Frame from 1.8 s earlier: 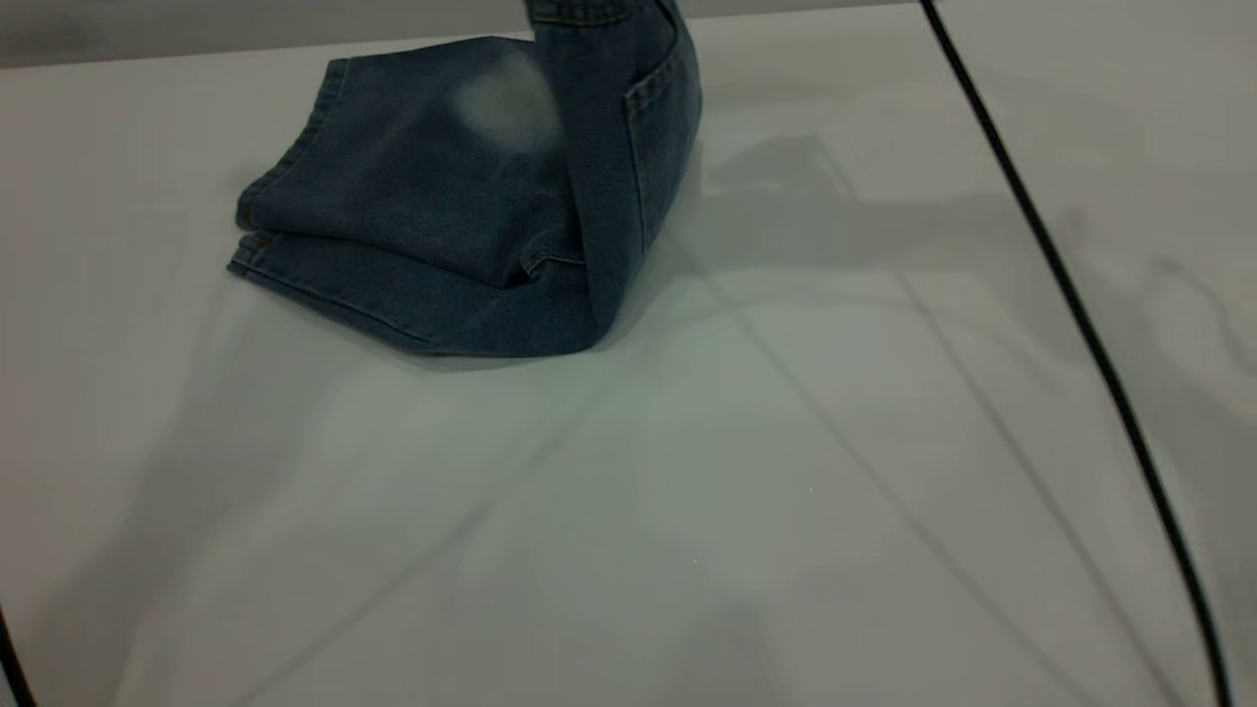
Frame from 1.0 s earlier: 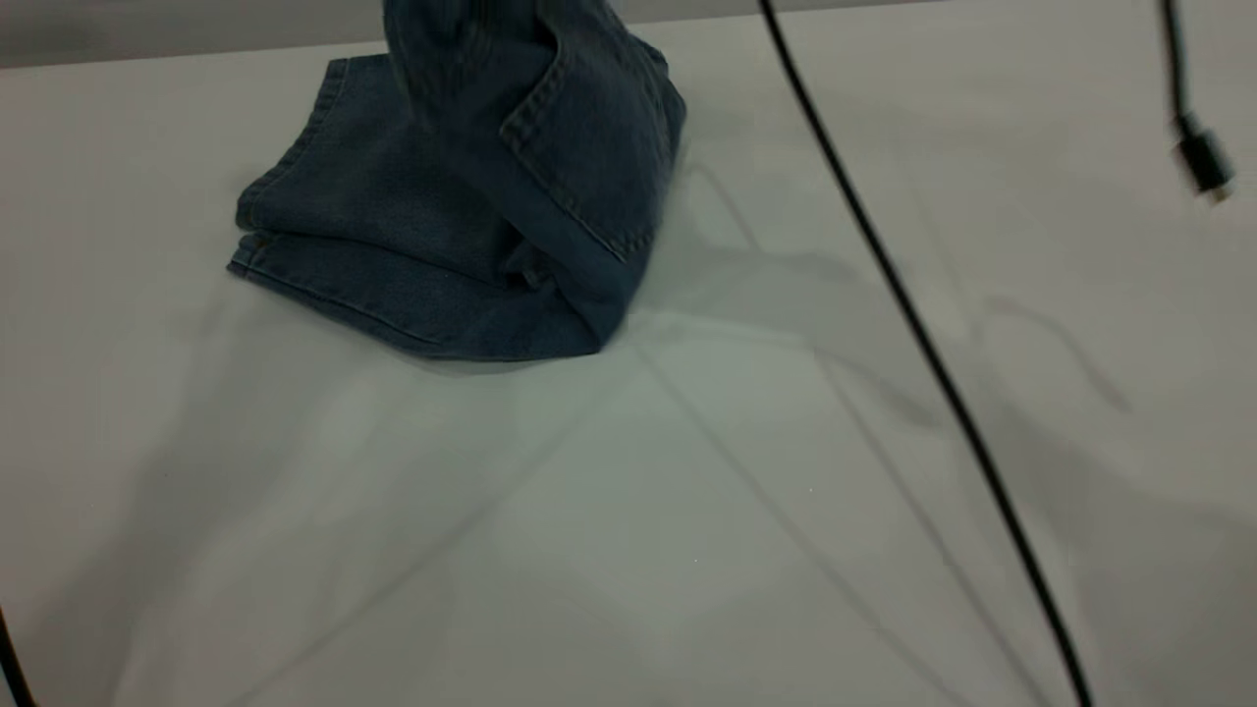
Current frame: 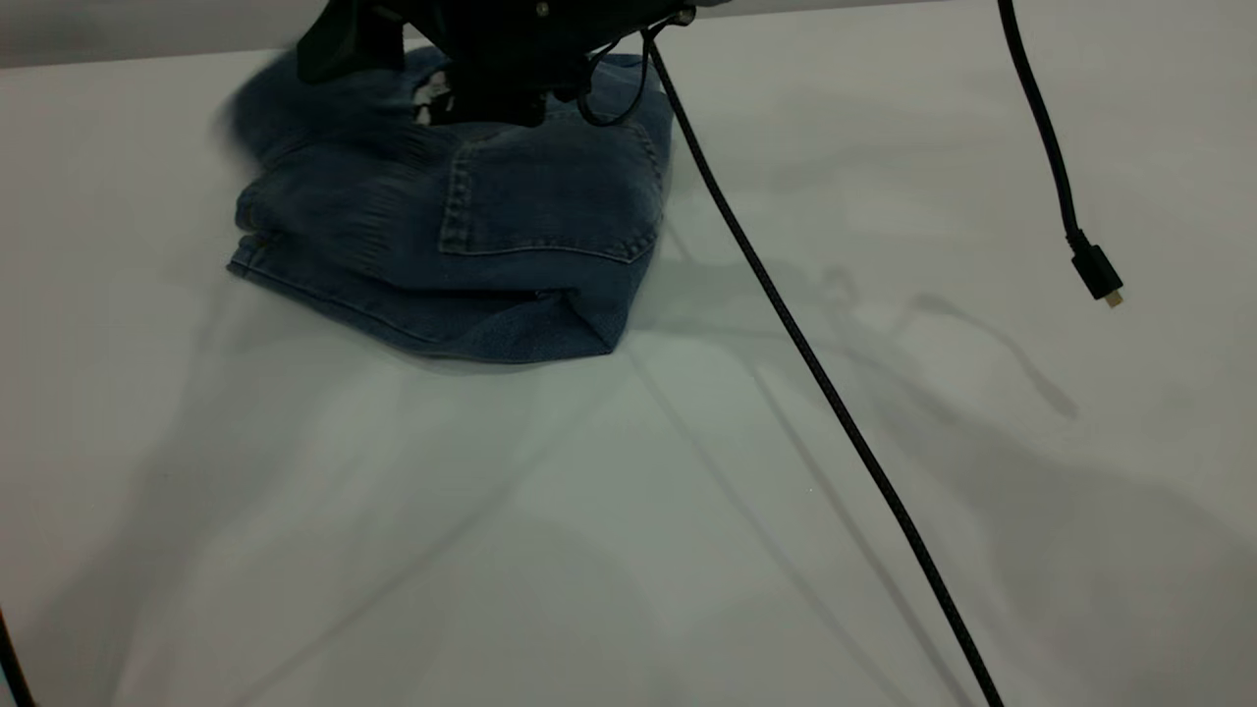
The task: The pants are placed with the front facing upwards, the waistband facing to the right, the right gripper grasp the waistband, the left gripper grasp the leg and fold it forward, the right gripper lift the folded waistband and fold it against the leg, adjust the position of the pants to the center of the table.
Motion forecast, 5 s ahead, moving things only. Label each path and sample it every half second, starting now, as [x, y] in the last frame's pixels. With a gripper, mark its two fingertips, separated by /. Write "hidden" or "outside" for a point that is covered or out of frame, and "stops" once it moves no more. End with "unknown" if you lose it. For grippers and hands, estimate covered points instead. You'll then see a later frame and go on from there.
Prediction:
blue denim pants: [460, 202] [448, 199] [448, 198] [448, 198] [448, 198] [448, 198] [448, 198] [454, 199] [474, 207] [554, 238] [628, 270]
robot's left gripper: outside outside outside outside outside [358, 92]/[412, 121] [406, 134]/[455, 162] [435, 168]/[484, 192] [482, 194]/[535, 207] [568, 219]/[623, 236] [639, 247]/[701, 262]
robot's right gripper: [322, 76]/[401, 108] outside outside outside outside outside stops

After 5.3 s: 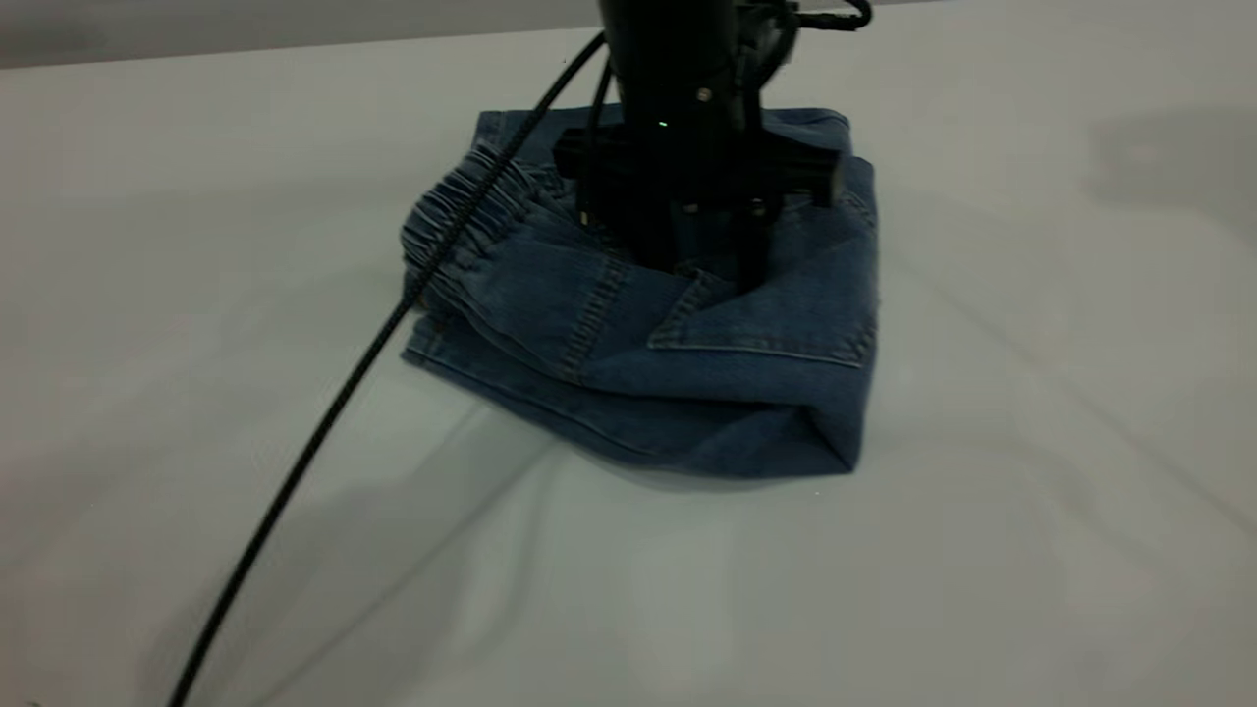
blue denim pants: [666, 289] [670, 295] [674, 302] [677, 308] [681, 308] [685, 310] [690, 307] [691, 306] stops
robot's left gripper: [678, 270]/[746, 280] [694, 251]/[765, 266] [628, 163]/[667, 211] [633, 205]/[648, 259] [658, 244]/[692, 291] [678, 268]/[730, 303] [708, 232]/[772, 254] [643, 209]/[670, 259] [649, 266]/[656, 317] [656, 291]/[695, 334] [647, 302]/[707, 332]

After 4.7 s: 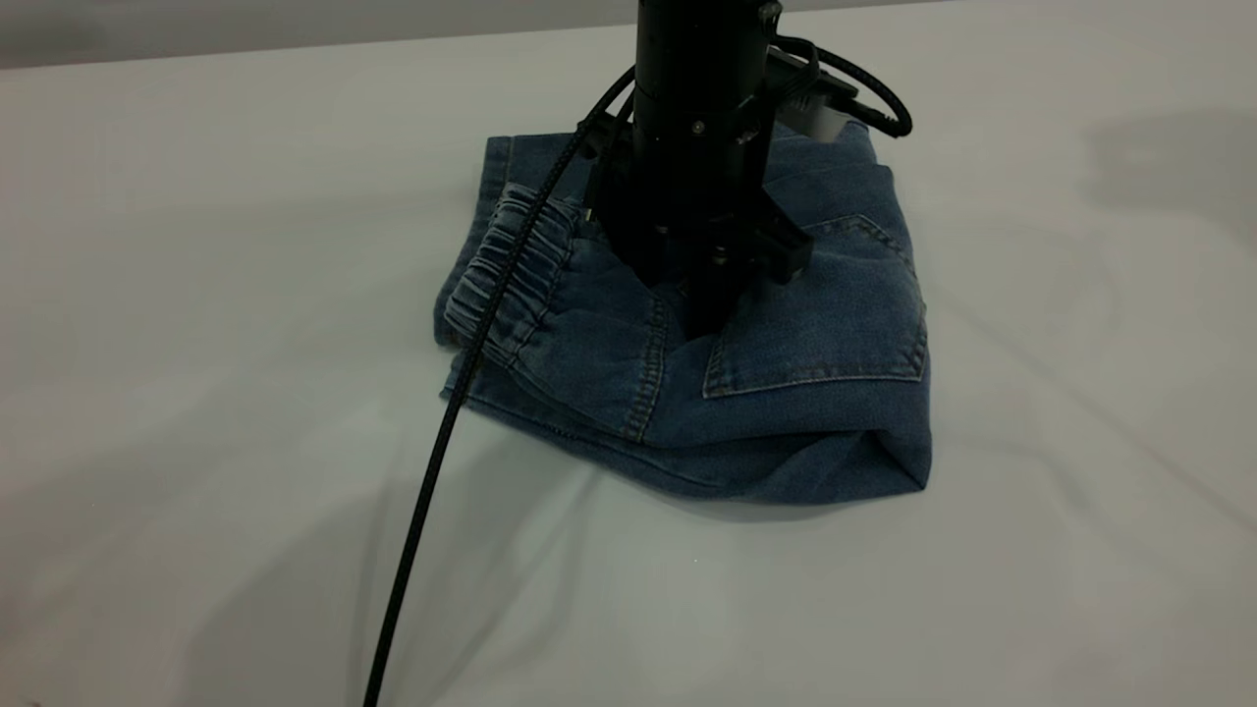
robot's left gripper: [650, 295]/[700, 332] [652, 305]/[715, 331] [673, 270]/[734, 298] [719, 37]/[782, 69] outside outside outside outside outside outside outside

